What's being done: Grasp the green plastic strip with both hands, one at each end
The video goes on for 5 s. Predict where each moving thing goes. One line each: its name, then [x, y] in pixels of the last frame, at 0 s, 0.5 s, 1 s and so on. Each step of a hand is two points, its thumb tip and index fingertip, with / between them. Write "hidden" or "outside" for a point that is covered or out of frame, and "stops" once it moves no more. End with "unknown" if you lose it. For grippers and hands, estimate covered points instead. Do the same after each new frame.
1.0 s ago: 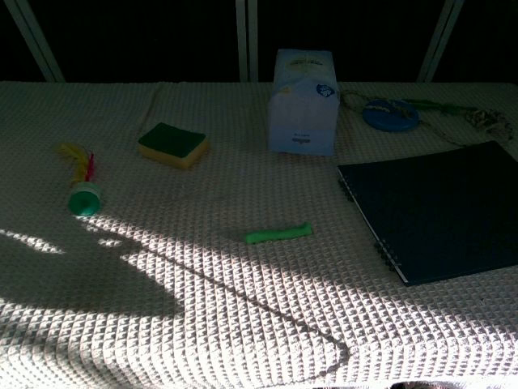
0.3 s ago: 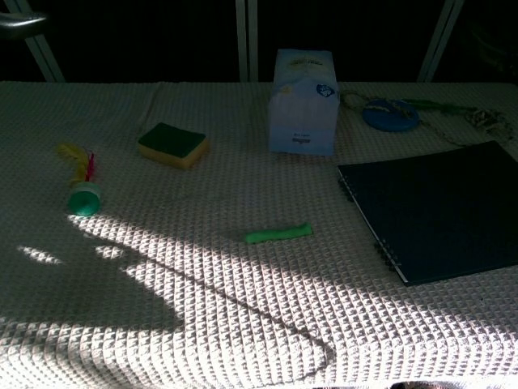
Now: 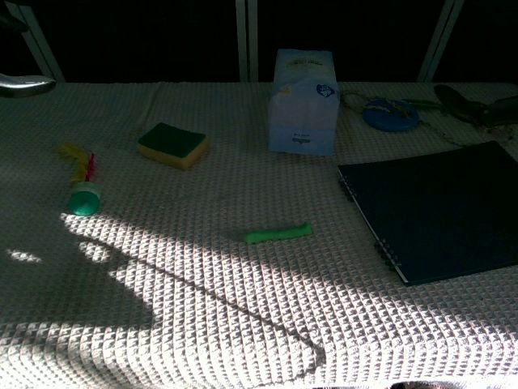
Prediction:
left robot hand: [55, 83]/[27, 28] [169, 213]/[181, 161] [231, 226]/[234, 195] [259, 241]/[256, 214] [265, 247]/[260, 221] [258, 241]/[257, 225] [257, 241]/[255, 227] [257, 234]/[255, 224] stops
right robot hand: [435, 88]/[457, 20] [481, 107]/[503, 43] [476, 113]/[497, 47] [477, 112]/[497, 46] [480, 113]/[500, 46] [482, 110]/[502, 45] [479, 112]/[499, 46] [470, 126]/[481, 53] [433, 181]/[408, 95] [356, 209]/[339, 173] [321, 225]/[309, 202]

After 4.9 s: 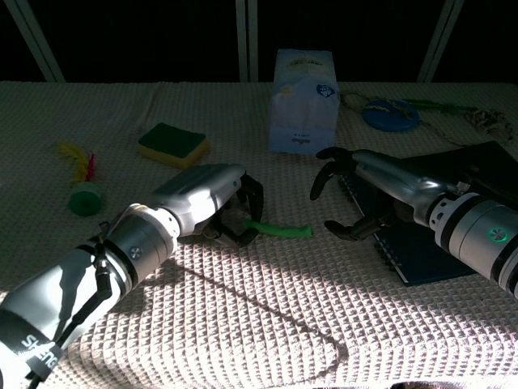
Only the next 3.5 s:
green plastic strip: [278, 230] [276, 229] [274, 229] [272, 229] [271, 229] [270, 229] [264, 207] [261, 138]
left robot hand: [257, 231]/[256, 222] [254, 230]/[253, 221] [253, 230]/[252, 221] [250, 230]/[249, 221] [249, 230]/[248, 221] [248, 229]/[246, 220] [240, 215]/[240, 206] [236, 143]/[235, 134]
right robot hand: [325, 223]/[312, 199] [306, 235]/[295, 212] [299, 234]/[292, 219] [295, 237]/[291, 224] [293, 236]/[291, 225] [291, 234]/[291, 225] [287, 206]/[289, 196] [282, 143]/[287, 134]

